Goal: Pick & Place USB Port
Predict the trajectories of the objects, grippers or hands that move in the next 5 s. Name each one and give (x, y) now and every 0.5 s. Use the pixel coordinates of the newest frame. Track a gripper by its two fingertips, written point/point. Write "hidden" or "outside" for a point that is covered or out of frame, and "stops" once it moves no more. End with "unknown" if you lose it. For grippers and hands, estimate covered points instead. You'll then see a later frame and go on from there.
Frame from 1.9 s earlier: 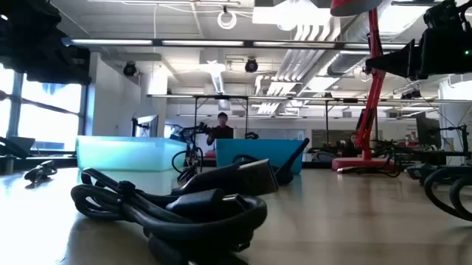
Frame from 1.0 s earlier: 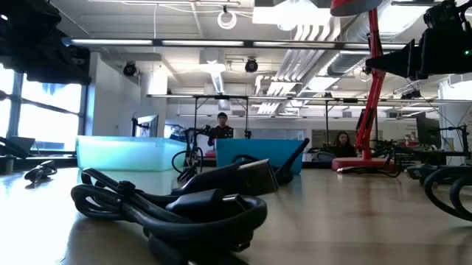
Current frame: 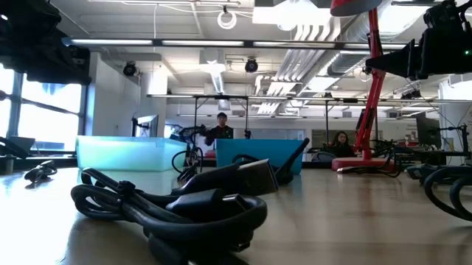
robot's left gripper: (86, 81)/(86, 81) (86, 81)/(86, 81) (86, 81)/(86, 81) (86, 81)/(86, 81) (96, 86)/(96, 86) (111, 51)/(111, 51) (116, 43)/(116, 43) (114, 31)/(114, 31) outside outside outside
robot's right gripper: (365, 63)/(365, 63) (365, 63)/(365, 63) (365, 63)/(365, 63) (366, 56)/(366, 56) (366, 55)/(366, 55) (367, 47)/(367, 47) (361, 15)/(361, 16) outside outside (392, 9)/(388, 20) (467, 77)/(457, 83)

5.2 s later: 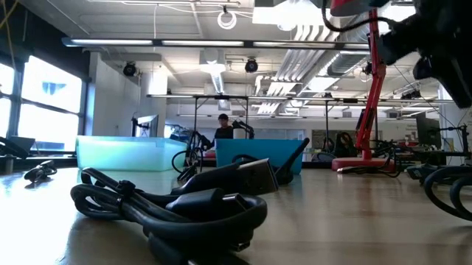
long black coiled USB cable: (437, 174) (437, 174) (437, 174) (437, 174) (432, 175) (425, 166) hidden hidden hidden hidden hidden
robot's right gripper: outside/(469, 110) outside outside (454, 158)/(450, 164) (447, 185)/(444, 187) (448, 188)/(447, 188) (361, 69)/(361, 69) outside outside outside outside

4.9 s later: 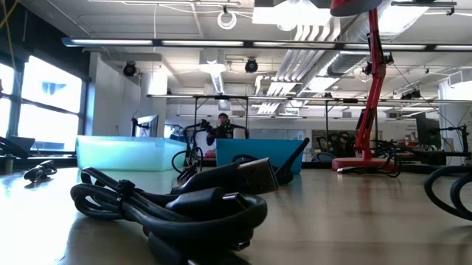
long black coiled USB cable: hidden hidden (285, 1) (249, 17) (189, 42) (129, 68) (131, 84) (133, 101) (132, 113) hidden hidden
robot's left gripper: outside outside outside outside (160, 27)/(160, 27) (132, 52)/(132, 52) (128, 85)/(127, 85) (134, 93)/(134, 93) (135, 96)/(134, 96) (134, 103)/(131, 103) (115, 101)/(107, 100)

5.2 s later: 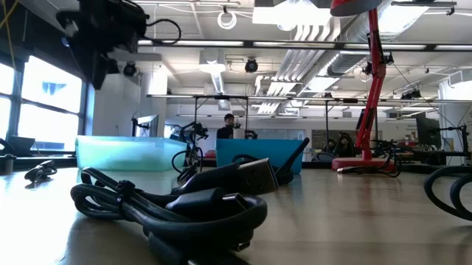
small black bundled USB cable: (41, 172) (41, 172) (41, 172) (41, 172) (41, 172) (41, 172) (41, 172) (41, 172) (44, 172) (69, 148) (158, 39)
robot's left gripper: (98, 84)/(90, 74) (94, 21)/(74, 5) (104, 27)/(85, 16) (84, 57)/(52, 48) (80, 81)/(45, 75) (58, 112)/(19, 107) (55, 135)/(16, 134) (68, 143)/(30, 144) (60, 175)/(24, 177) (47, 175)/(44, 175) (177, 28)/(176, 28)

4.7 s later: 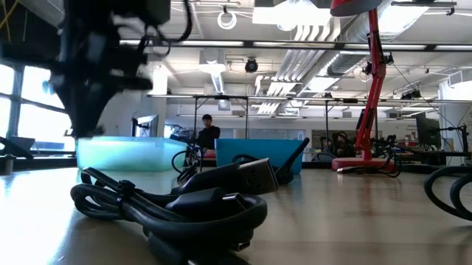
small black bundled USB cable: (84, 132) (182, 7) hidden hidden hidden hidden hidden hidden hidden (263, 91) (269, 120)
robot's left gripper: (86, 133)/(84, 133) outside outside outside outside outside outside outside outside (173, 14)/(169, 12) (177, 23)/(172, 21)
robot's right gripper: outside outside outside outside outside outside outside outside (258, 22)/(258, 23) (250, 86)/(250, 86) (255, 114)/(255, 114)

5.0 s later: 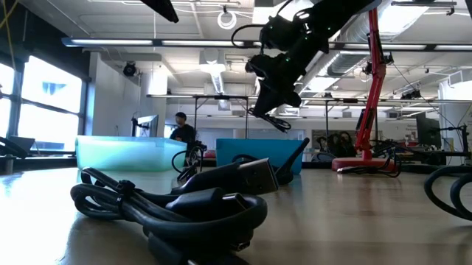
thin black looped USB cable: (369, 170) (369, 170) (369, 170) (369, 170) (369, 170) (369, 170) (365, 168) (334, 119) (292, 100) (266, 105) (263, 124)
robot's right gripper: (255, 114)/(255, 114) (251, 103)/(259, 110) (327, 77)/(333, 82) (366, 112)/(375, 114) (373, 146)/(383, 146) (380, 166)/(390, 167) (388, 170)/(389, 170) (349, 122)/(349, 122) (297, 93)/(297, 93) (275, 121)/(275, 121) (273, 127)/(273, 127)

